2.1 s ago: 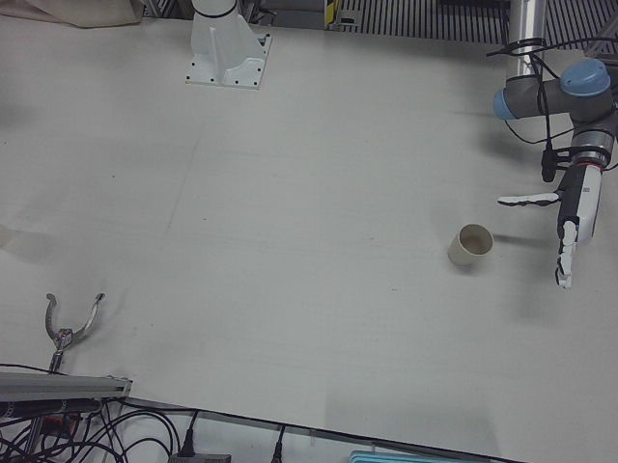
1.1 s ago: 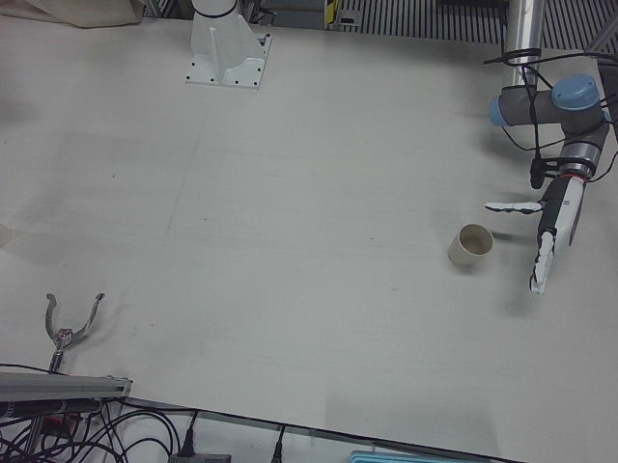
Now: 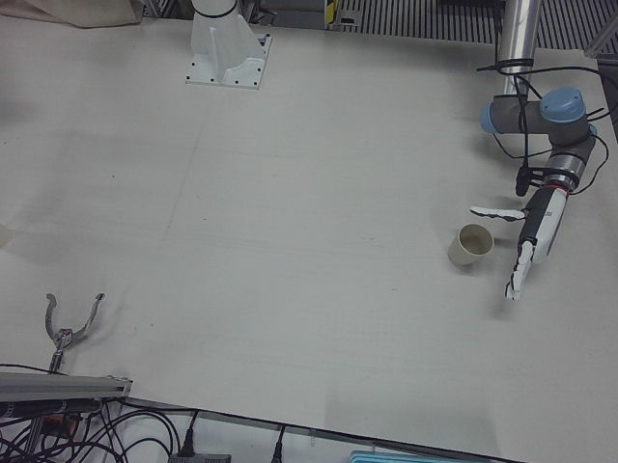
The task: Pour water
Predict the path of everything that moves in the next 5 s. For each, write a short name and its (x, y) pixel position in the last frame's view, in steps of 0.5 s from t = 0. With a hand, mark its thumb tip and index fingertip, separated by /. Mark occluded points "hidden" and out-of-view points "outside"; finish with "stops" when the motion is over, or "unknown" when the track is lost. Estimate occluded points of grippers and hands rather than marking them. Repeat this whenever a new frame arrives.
beige cup: (470, 245) (470, 245) (470, 245) (470, 245) (470, 245) (473, 243) (477, 239) (475, 236) (468, 233) (461, 231) (459, 232)
right robot hand: (470, 209)/(514, 298) (466, 211)/(511, 301) (466, 213)/(506, 300) (461, 212)/(488, 290) (456, 211)/(470, 280) (456, 214)/(464, 268) (459, 217)/(464, 256) (455, 217)/(460, 250) (448, 214)/(453, 248) (440, 211)/(445, 246) (439, 212)/(443, 247)

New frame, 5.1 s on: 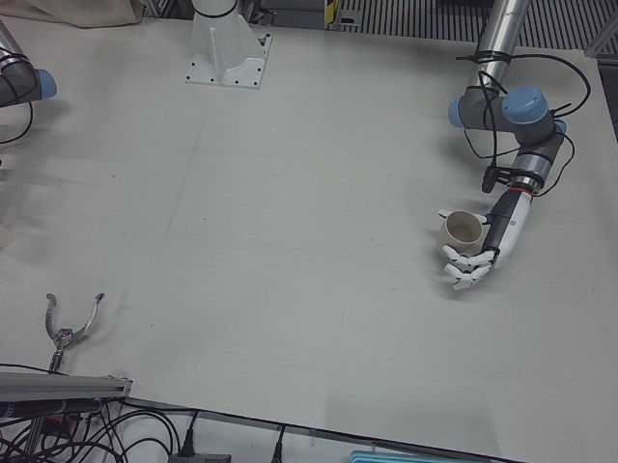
beige cup: (459, 232) (459, 232) (459, 232) (454, 230) (431, 224) (366, 208) (295, 191) (225, 174) (216, 172) (211, 171) (207, 171)
beige cup: (0, 234) (0, 233) (1, 230) (7, 222) hidden hidden hidden hidden hidden hidden hidden
right robot hand: (439, 212)/(443, 247) (439, 212)/(443, 247) (439, 212)/(443, 248) (434, 210)/(438, 245) (414, 203)/(413, 239) (357, 188)/(347, 221) (297, 171)/(275, 201) (237, 155)/(204, 182) (229, 153)/(194, 180) (225, 152)/(189, 179) (221, 151)/(184, 178)

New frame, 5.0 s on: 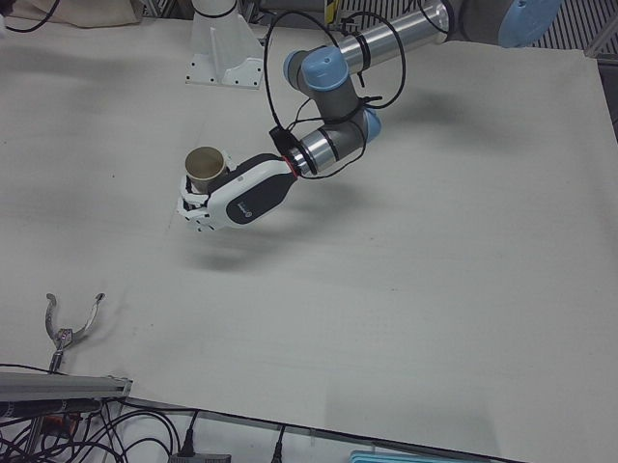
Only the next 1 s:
beige cup: (207, 171) (290, 198) (358, 220)
right robot hand: (221, 151)/(183, 178) (303, 182)/(269, 209) (371, 206)/(340, 234)

